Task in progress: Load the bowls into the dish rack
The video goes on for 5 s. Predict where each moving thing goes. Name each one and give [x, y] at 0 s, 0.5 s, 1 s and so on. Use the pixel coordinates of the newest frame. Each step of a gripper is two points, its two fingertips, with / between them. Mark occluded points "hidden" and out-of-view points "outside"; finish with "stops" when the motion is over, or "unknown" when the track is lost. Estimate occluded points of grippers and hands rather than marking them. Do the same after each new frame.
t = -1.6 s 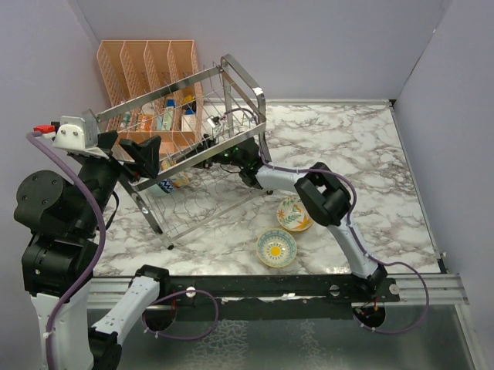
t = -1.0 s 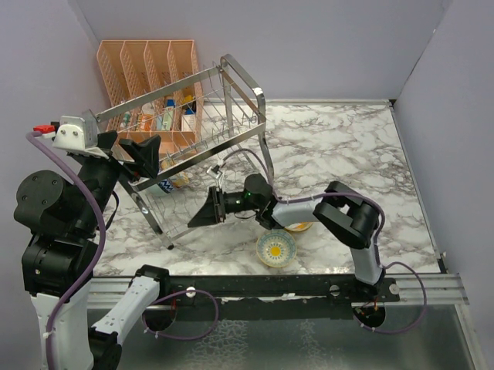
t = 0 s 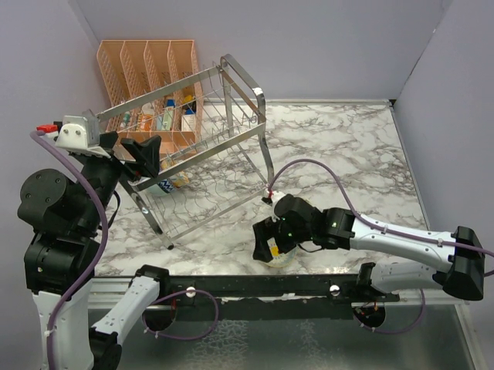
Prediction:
yellow bowl with blue patterned interior: [276, 247] [276, 247] [276, 247] hidden [276, 244] hidden [224, 261] [205, 245] [183, 218] [178, 206] [173, 195]
robot's left gripper: [120, 130]/[159, 133] [121, 130]/[160, 133] [121, 131]/[160, 135] [121, 134]/[160, 137] [120, 133]/[159, 136] [114, 129]/[154, 132] stops
robot's right gripper: [254, 255]/[275, 243] [264, 256]/[283, 243] [259, 267]/[276, 252] [261, 264]/[272, 254] [268, 257]/[268, 257] [241, 270]/[241, 269] [215, 274]/[216, 274] [198, 253]/[198, 253] [180, 225]/[180, 225] [172, 209]/[172, 209] [170, 197]/[170, 197]

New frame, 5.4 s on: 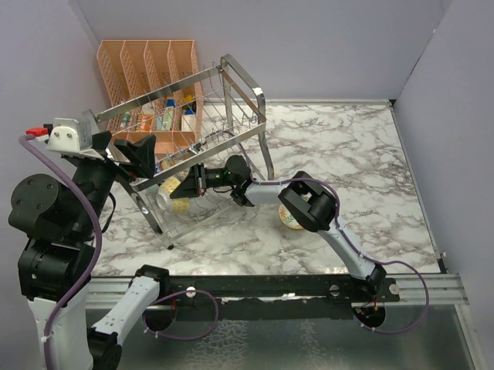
yellow bowl with blue patterned interior: [173, 195] [171, 200] [172, 205] [168, 210] stops
robot's right gripper: [170, 198]/[170, 198] [168, 202]/[168, 202] [168, 209]/[168, 209] [166, 207]/[167, 207] [173, 208]/[173, 208] [214, 256]/[215, 255] [255, 230]/[265, 226] [275, 228]/[299, 221] [274, 223]/[295, 215] [274, 228]/[287, 221] [278, 224]/[285, 222]

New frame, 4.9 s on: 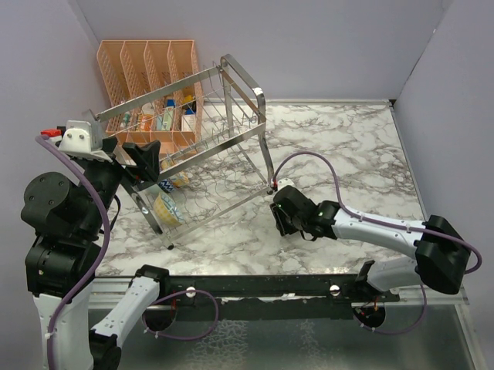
robot's right gripper: [278, 225]/[285, 222] [280, 220]/[282, 219] [273, 223]/[289, 215] [277, 223]/[284, 220] [282, 215]/[282, 215] [276, 216]/[287, 210] [273, 222]/[284, 217] [279, 220]/[280, 219] [275, 222]/[281, 218] [275, 222]/[277, 221] [276, 215]/[276, 215]

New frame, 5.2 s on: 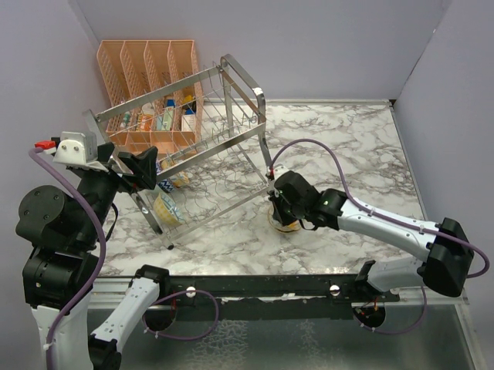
white bowl with orange flower and green leaves: [286, 215] [286, 215] [286, 215] [264, 225] [243, 234] [222, 235] [204, 216] [195, 199] [185, 194] [182, 199] [181, 202]
robot's left gripper: [116, 141]/[156, 144] [118, 141]/[157, 145] [117, 141]/[156, 144] [116, 140]/[155, 143] [113, 134]/[152, 137] [111, 134]/[151, 137] [112, 133]/[152, 136] [113, 132]/[153, 135] [113, 132]/[153, 134] [112, 132]/[153, 134] [109, 133]/[150, 136]
robot's right gripper: [275, 215]/[275, 215] [272, 220]/[275, 219] [273, 220]/[273, 220] [263, 213]/[263, 213] [239, 239]/[239, 239] [216, 241]/[216, 241] [200, 220]/[200, 220] [195, 201]/[195, 201] [188, 198]/[188, 198] [183, 199]/[183, 199] [182, 203]/[182, 203]

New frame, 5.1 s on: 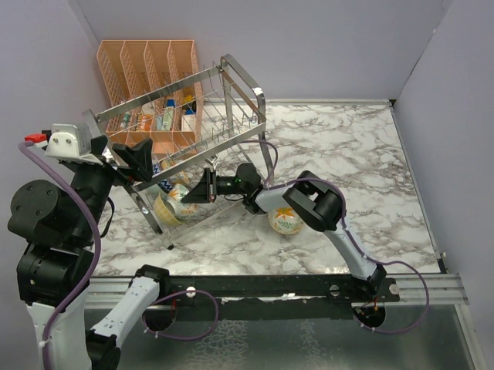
white bowl with orange flower and green leaves: [287, 217] [287, 217] [287, 217] [287, 217] hidden [287, 217] [283, 219] [268, 227] [232, 240] [213, 234] [208, 218]
robot's left gripper: [109, 133]/[150, 136] [109, 134]/[150, 136] [109, 134]/[150, 136] [112, 135]/[153, 137] [120, 137]/[158, 139] [118, 139]/[157, 141] stops
robot's right gripper: [182, 203]/[182, 203] [182, 203]/[182, 203] [191, 207]/[191, 207] [216, 243]/[218, 240] [258, 236]/[273, 230] [267, 231]/[281, 224] [277, 223]/[277, 223] [259, 232]/[259, 231] [222, 245]/[222, 245] [210, 236]/[210, 236] [206, 214]/[206, 214]

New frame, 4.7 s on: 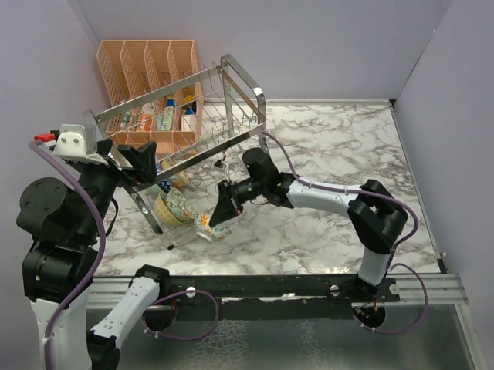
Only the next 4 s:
white bowl with orange flower and green leaves: [212, 227] [204, 210] [200, 196] [197, 195] [193, 199] stops
robot's left gripper: [115, 137]/[154, 139] [115, 137]/[154, 139] [114, 137]/[154, 139] [114, 137]/[154, 139] [114, 137]/[154, 139] [113, 137]/[153, 139] [113, 137]/[153, 139] [113, 137]/[153, 138] [126, 135]/[163, 134]
robot's right gripper: [210, 226]/[210, 225] [203, 208]/[203, 208] [201, 190]/[201, 190] [199, 191]/[199, 191] [194, 196]/[194, 196] [194, 196]/[194, 196] [194, 196]/[195, 195] [204, 210]/[205, 209] [238, 223]/[242, 219]

